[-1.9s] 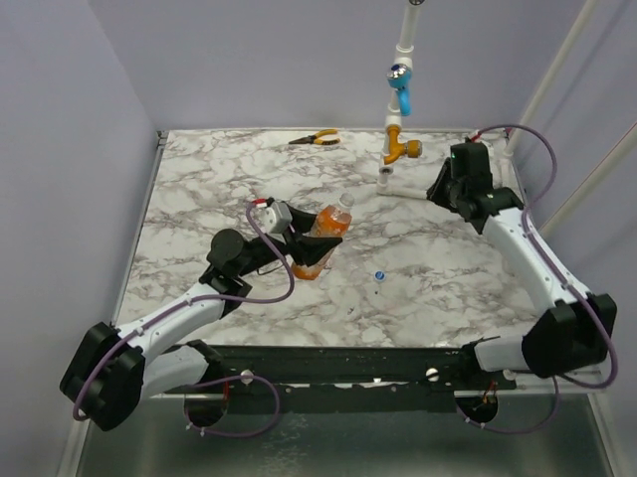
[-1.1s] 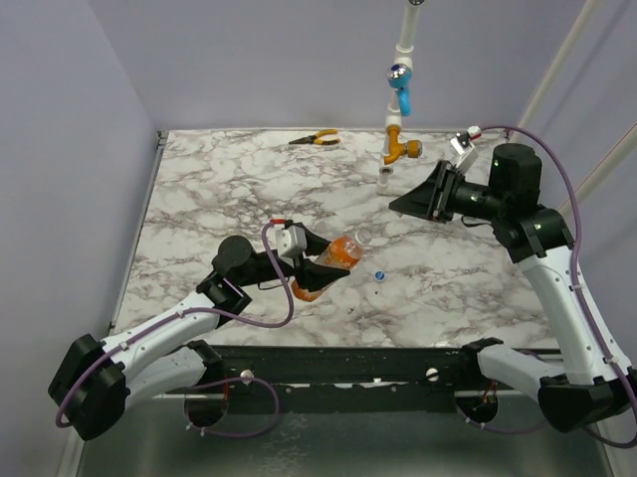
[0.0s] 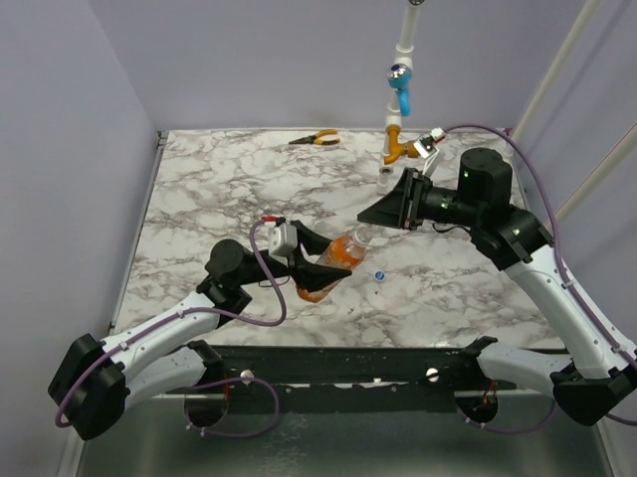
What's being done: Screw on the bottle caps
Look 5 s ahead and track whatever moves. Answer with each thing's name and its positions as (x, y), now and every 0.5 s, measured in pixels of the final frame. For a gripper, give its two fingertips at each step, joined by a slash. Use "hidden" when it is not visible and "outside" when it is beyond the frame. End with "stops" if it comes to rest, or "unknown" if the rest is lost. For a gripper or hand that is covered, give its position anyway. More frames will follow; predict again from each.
orange-labelled plastic bottle: (334, 265) (335, 263) (335, 260) (338, 258) (337, 255) (335, 246) (334, 237) (334, 227) (334, 221) (334, 217) (335, 214)
robot's left gripper: (348, 248)/(351, 269) (347, 243)/(351, 263) (348, 240)/(353, 258) (347, 239)/(353, 255) (346, 236)/(354, 252) (343, 227)/(354, 243) (341, 219)/(356, 234) (340, 206)/(356, 219) (340, 201)/(358, 212) (339, 195)/(357, 205) (339, 191)/(357, 200)
robot's right gripper: (360, 215)/(364, 215) (362, 219)/(366, 219) (359, 215)/(365, 214) (353, 213)/(360, 211) (354, 213)/(362, 211) (353, 205)/(361, 204) (356, 199)/(365, 200) (355, 182)/(364, 185) (356, 176)/(365, 180) (356, 170)/(365, 174) (354, 162)/(363, 166)

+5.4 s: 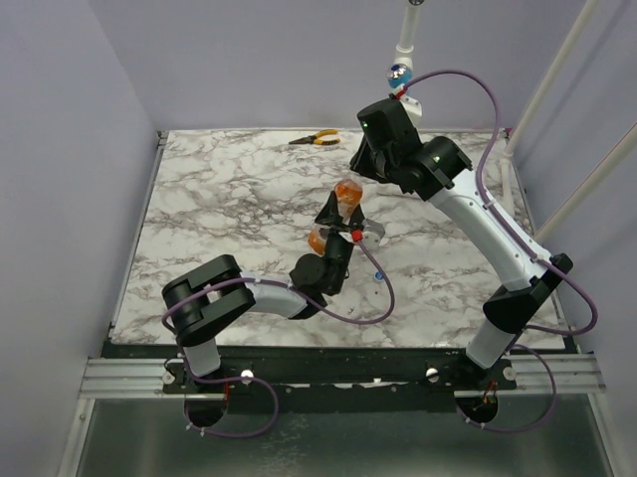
orange-labelled plastic bottle: (335, 213) (341, 207) (342, 192) (344, 182) (346, 178) (347, 175) (350, 173) (352, 175) (355, 181) (319, 177) (295, 186)
robot's left gripper: (340, 191)/(358, 199) (344, 186)/(363, 193) (342, 166)/(363, 171) (343, 155)/(364, 160) (345, 152)/(367, 158) (345, 150)/(367, 155) (347, 148)/(368, 154) (349, 149)/(370, 155) (359, 157)/(378, 165) (309, 156)/(329, 161) (302, 174)/(319, 185)
robot's right gripper: (354, 162)/(364, 166) (354, 155)/(365, 157) (349, 132)/(361, 134) (345, 118)/(360, 120) (346, 113)/(361, 116) (342, 112)/(362, 114) (340, 110)/(364, 113) (340, 109)/(367, 113) (320, 121)/(347, 124) (360, 127)/(387, 131) (381, 244)/(408, 249)

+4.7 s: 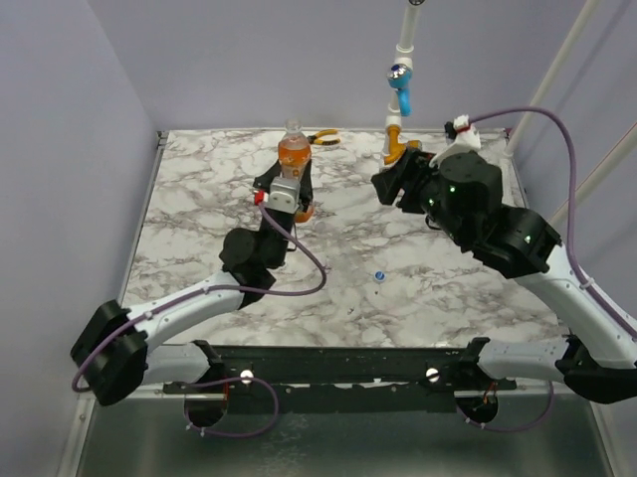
orange-labelled plastic bottle: (296, 174) (294, 196) (293, 219) (292, 241) (286, 235) stops
white pipe with blue and orange taps: (398, 102) (397, 101) (395, 100) (394, 99) (390, 93) (393, 92) (396, 89) stops
robot's left gripper: (290, 153)/(311, 158) (309, 206)/(322, 220) (309, 230)/(320, 244) (297, 218)/(311, 231) (291, 215)/(305, 226) stops
robot's right gripper: (375, 176)/(401, 180) (390, 274)/(414, 280) (404, 257)/(423, 267) (360, 213)/(374, 215) (332, 177)/(349, 175) (352, 176)/(367, 175) (346, 168)/(362, 169) (352, 171)/(361, 172) (355, 188)/(363, 189) (361, 198)/(368, 198) (360, 195)/(367, 194)

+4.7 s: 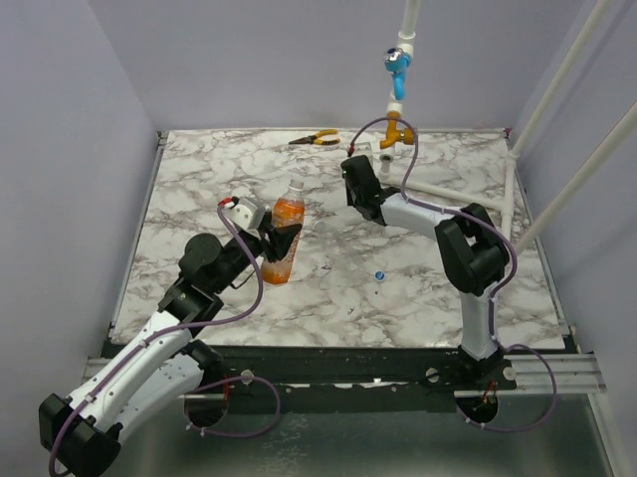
orange-labelled plastic bottle: (284, 234) (286, 236) (289, 238) (290, 238) (289, 238) (291, 242) (287, 246) (281, 250) (280, 256) (283, 264) (288, 264)
robot's left gripper: (286, 213)/(300, 223) (288, 215)/(302, 225) (292, 217)/(306, 228) (292, 217)/(306, 228) (293, 218)/(306, 228) (293, 218)/(306, 228) (287, 229)/(301, 233) (280, 231)/(294, 234) (274, 241)/(289, 240) (275, 253)/(290, 250) (268, 254)/(299, 248)
robot's right gripper: (355, 193)/(362, 192) (369, 206)/(377, 205) (394, 258)/(402, 259) (385, 286)/(394, 288) (361, 306)/(369, 314) (371, 269)/(383, 280) (347, 301)/(364, 300) (346, 332)/(361, 327) (338, 325)/(347, 322) (346, 324)/(347, 324) (342, 297)/(342, 297)

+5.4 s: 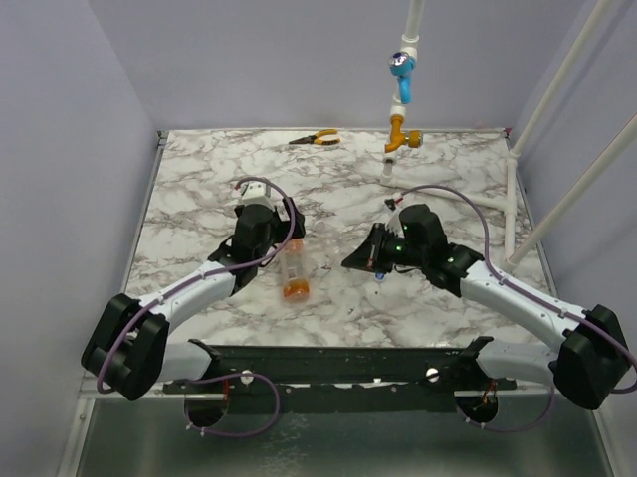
orange-labelled plastic bottle: (293, 262) (309, 262) stops
robot's left gripper: (271, 220)/(302, 216) (292, 198)/(320, 215) (336, 222)/(346, 258) (342, 223)/(359, 257) (336, 217)/(352, 243) (341, 223)/(350, 238) (341, 231)/(347, 242) (381, 286)/(385, 295) (384, 305)/(392, 318) (378, 277)/(401, 307) (302, 225)/(336, 228)
robot's right gripper: (343, 264)/(343, 264) (353, 236)/(353, 236) (355, 228)/(355, 228) (353, 220)/(353, 220) (348, 223)/(348, 224) (346, 225)/(346, 225) (351, 228)/(347, 235) (390, 215)/(406, 229) (397, 238)/(419, 253) (394, 255)/(424, 272) (377, 309)/(402, 315)

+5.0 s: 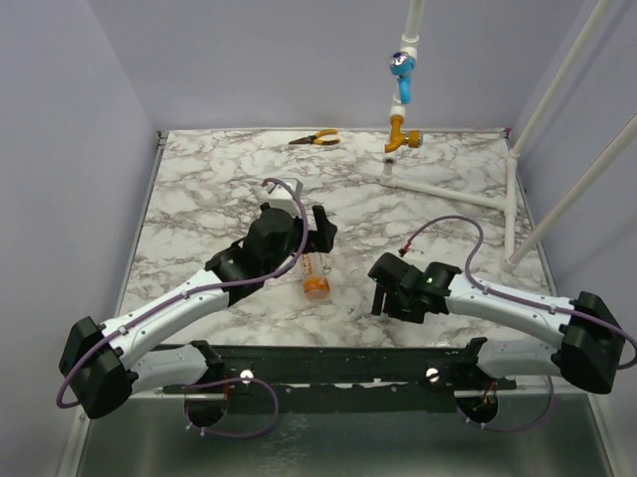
orange-labelled plastic bottle: (312, 262) (312, 262) (312, 262) (312, 262) (311, 261) (310, 260) (310, 258) (312, 241) (316, 255) (320, 265) (322, 271)
robot's left gripper: (303, 225)/(337, 229) (272, 241)/(306, 235) (269, 249)/(302, 242) (271, 259)/(302, 250) (280, 244)/(309, 233) (288, 245)/(314, 235) (288, 246)/(308, 236) (298, 218)/(317, 217) (325, 223)/(337, 241) (345, 251)/(351, 277) (341, 250)/(348, 276)
robot's right gripper: (376, 309)/(402, 315) (377, 314)/(395, 317) (379, 311)/(391, 312) (379, 308)/(389, 309) (380, 303)/(389, 304) (382, 299)/(391, 300) (380, 295)/(390, 296) (375, 272)/(385, 273) (378, 226)/(388, 227) (357, 237)/(364, 236) (356, 247)/(363, 246)

